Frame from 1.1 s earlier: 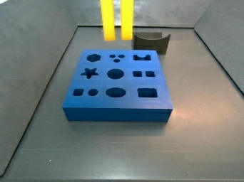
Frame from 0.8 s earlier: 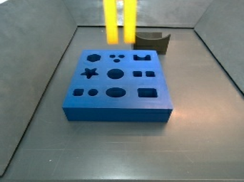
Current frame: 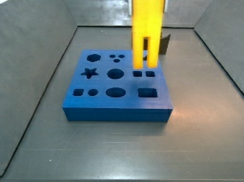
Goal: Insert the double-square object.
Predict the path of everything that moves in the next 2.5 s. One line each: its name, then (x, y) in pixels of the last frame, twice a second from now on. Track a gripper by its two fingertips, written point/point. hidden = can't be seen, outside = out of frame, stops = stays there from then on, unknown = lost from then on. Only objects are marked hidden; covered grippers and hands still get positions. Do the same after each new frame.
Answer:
yellow double-square peg: (147, 28) (157, 35) (147, 35) (147, 37) (147, 40) (146, 42)
gripper: (156, 11)/(136, 13) (167, 20)/(147, 22) (156, 22)/(137, 24) (156, 25)/(138, 26) (159, 28)/(141, 29) (155, 29)/(137, 30)

